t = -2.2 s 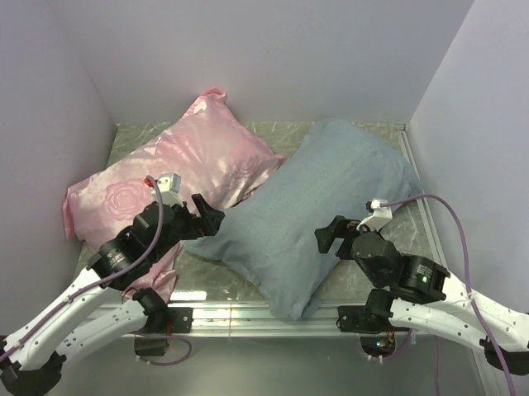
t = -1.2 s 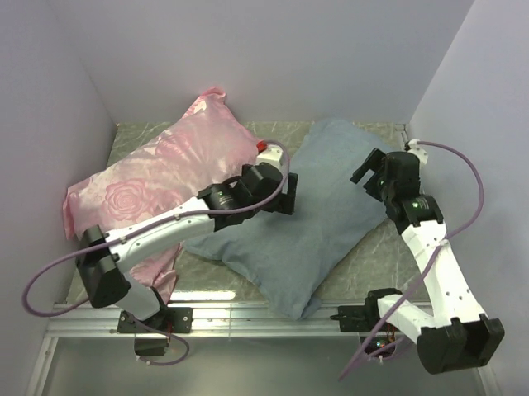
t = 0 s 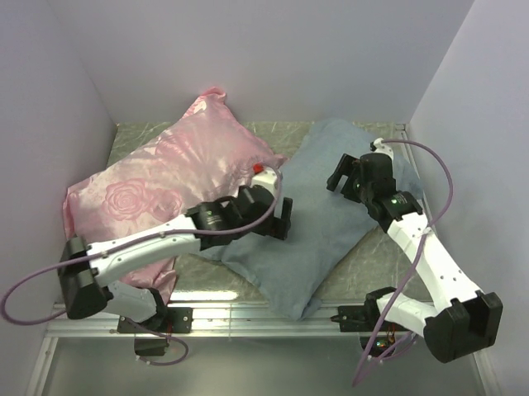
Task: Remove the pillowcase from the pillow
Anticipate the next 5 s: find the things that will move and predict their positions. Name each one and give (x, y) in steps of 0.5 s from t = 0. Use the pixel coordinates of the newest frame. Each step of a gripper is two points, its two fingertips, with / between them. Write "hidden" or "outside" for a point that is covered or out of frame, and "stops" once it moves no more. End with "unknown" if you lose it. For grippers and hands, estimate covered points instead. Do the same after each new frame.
blue-grey pillowcase: (308, 213) (314, 212) (285, 205) (247, 203) (234, 207) stops
robot's left gripper: (260, 216)/(289, 226) (283, 237)/(283, 237) (262, 184)/(262, 184) (199, 155)/(202, 154) (174, 152)/(203, 147) (251, 168)/(282, 176) (302, 206)/(329, 220) (312, 213)/(312, 213) (294, 206)/(294, 206) (281, 206)/(281, 206) (275, 207)/(275, 207)
robot's right gripper: (330, 181)/(355, 190) (324, 189)/(348, 197) (326, 182)/(326, 182) (262, 189)/(265, 189) (300, 183)/(320, 188) (335, 216)/(349, 224) (350, 211)/(363, 224) (345, 212)/(358, 224) (330, 216)/(345, 224) (316, 215)/(333, 221) (360, 219)/(361, 220)

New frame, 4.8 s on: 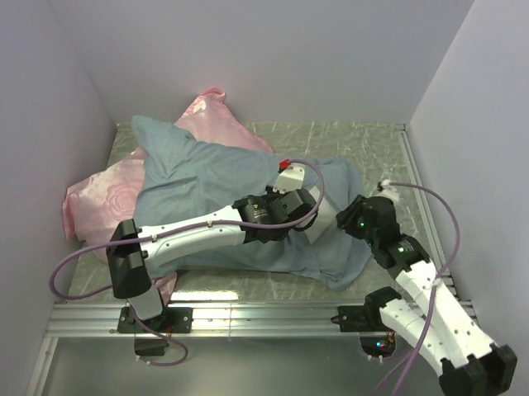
blue-grey pillowcase: (231, 210) (231, 210) (231, 210) (231, 210) (231, 210) (230, 206) (223, 196) (221, 192) (219, 189) (221, 184) (219, 197)
white pillow: (238, 210) (238, 210) (238, 210) (238, 210) (238, 210) (236, 206) (230, 196) (228, 191) (227, 188) (230, 182) (225, 201)
robot's left gripper: (278, 206)/(278, 206) (275, 207)/(275, 207) (309, 181)/(322, 185) (325, 200)/(351, 211) (313, 213)/(339, 224) (325, 200)/(325, 200) (316, 175)/(316, 175) (315, 169)/(315, 169) (309, 155)/(309, 155) (284, 134)/(284, 134) (278, 197)/(278, 197)
robot's right gripper: (338, 215)/(347, 220) (344, 231)/(344, 231) (345, 223)/(345, 223) (345, 224)/(345, 224) (345, 226)/(345, 226) (344, 215)/(346, 217) (337, 196)/(353, 204) (342, 196)/(342, 196) (354, 201)/(354, 201) (359, 204)/(359, 204) (339, 207)/(339, 207)

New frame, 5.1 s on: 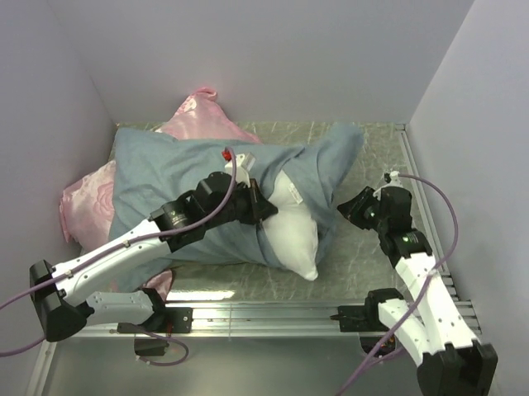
blue-grey pillowcase: (218, 200) (215, 210) (215, 210) (213, 211) (209, 214) (205, 214) (204, 206) (209, 205) (212, 206) (214, 208) (233, 210)
white pillow: (224, 205) (221, 213) (221, 214) (221, 215) (222, 218) (225, 215) (232, 202) (236, 200) (239, 202) (242, 203) (262, 194)
robot's left gripper: (275, 208)/(275, 208) (274, 220)/(274, 220) (276, 224)/(276, 224) (276, 224)/(276, 224) (265, 228)/(265, 228) (257, 215)/(257, 215) (289, 175)/(289, 175) (295, 174)/(295, 174) (303, 181)/(303, 181) (307, 189)/(307, 189) (302, 157)/(320, 158)
robot's right gripper: (339, 207)/(343, 209) (334, 199)/(351, 207) (320, 194)/(339, 199) (318, 195)/(321, 196) (356, 183)/(356, 183) (328, 194)/(328, 194) (333, 181)/(345, 189) (334, 185)/(349, 193) (320, 192)/(329, 201) (314, 187)/(320, 196) (338, 153)/(338, 153)

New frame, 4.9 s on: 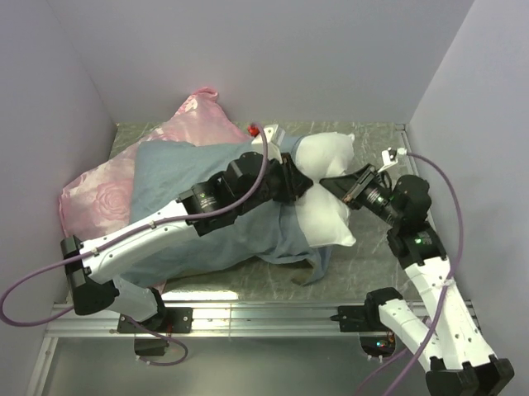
blue-grey pillowcase: (217, 210) (274, 213) (284, 211) (293, 212) (296, 215) (296, 219) (294, 228) (300, 231) stops
white pillow: (246, 202) (305, 173) (317, 165) (326, 158) (329, 157) (332, 157) (349, 154) (353, 155) stops
robot's left gripper: (307, 182)/(312, 183) (250, 167)/(273, 164) (225, 219)/(247, 213) (225, 221)/(242, 215) (247, 220)/(253, 218) (248, 219)/(248, 219) (248, 222)/(248, 222) (241, 220)/(251, 217) (259, 224)/(277, 227) (275, 220)/(288, 225) (276, 226)/(277, 227)
robot's right gripper: (322, 181)/(322, 181) (352, 123)/(352, 124) (360, 103)/(361, 104) (369, 92)/(370, 93) (366, 98)/(367, 99) (374, 93)/(374, 94) (401, 96)/(402, 97) stops

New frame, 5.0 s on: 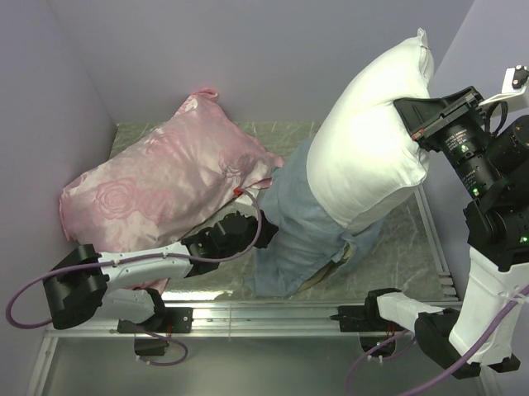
blue-grey pillowcase: (303, 231) (303, 231) (304, 230) (300, 239) (300, 243) (302, 243) (305, 243) (307, 240) (305, 239) (303, 238) (300, 237)
white pillow: (354, 152) (354, 153) (354, 153) (359, 152) (363, 153) (357, 148) (330, 141) (317, 139) (308, 139) (314, 144) (319, 151)
robot's left gripper: (275, 227)/(277, 228) (267, 224)/(283, 234) (283, 222)/(283, 222) (269, 232)/(269, 232) (272, 233)/(272, 233) (265, 215)/(285, 217) (295, 173)/(333, 188) (279, 157)/(322, 167) (283, 138)/(305, 144) (270, 136)/(270, 136) (280, 146)/(280, 146)
robot's right gripper: (401, 99)/(402, 100) (401, 101)/(402, 102) (401, 100)/(402, 101) (404, 101)/(406, 102) (414, 103)/(416, 105) (399, 98)/(401, 99) (340, 92)/(341, 93) (313, 91)/(315, 91) (293, 88)/(295, 89) (304, 91)/(325, 98) (336, 134)/(351, 140)

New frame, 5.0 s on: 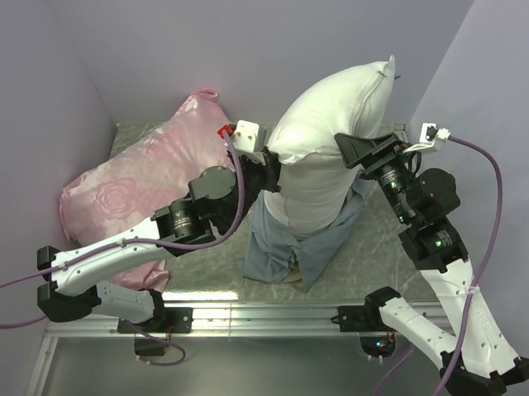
blue-grey pillowcase: (301, 238) (296, 234) (296, 233) (294, 239) (289, 242) (271, 242) (263, 242) (264, 245) (264, 245) (263, 245) (264, 240)
white pillow: (321, 153) (296, 133) (298, 134) (307, 139) (306, 140) (297, 138) (288, 133) (305, 141) (311, 146) (310, 146) (315, 145)
robot's left gripper: (280, 147)/(281, 147) (258, 124)/(259, 124) (263, 131)/(263, 131) (277, 146)/(277, 147) (268, 159)/(268, 160) (256, 127)/(256, 128) (272, 87)/(273, 87) (304, 97)/(304, 97) (321, 106)/(322, 106) (318, 105)/(319, 106) (303, 115)/(322, 119)
robot's right gripper: (336, 134)/(352, 141) (343, 133)/(362, 135) (338, 173)/(355, 188) (338, 167)/(347, 178) (340, 175)/(340, 175) (328, 182)/(332, 186) (335, 161)/(348, 172) (307, 175)/(330, 171) (307, 140)/(342, 137) (299, 133)/(331, 132) (326, 132)/(326, 132)

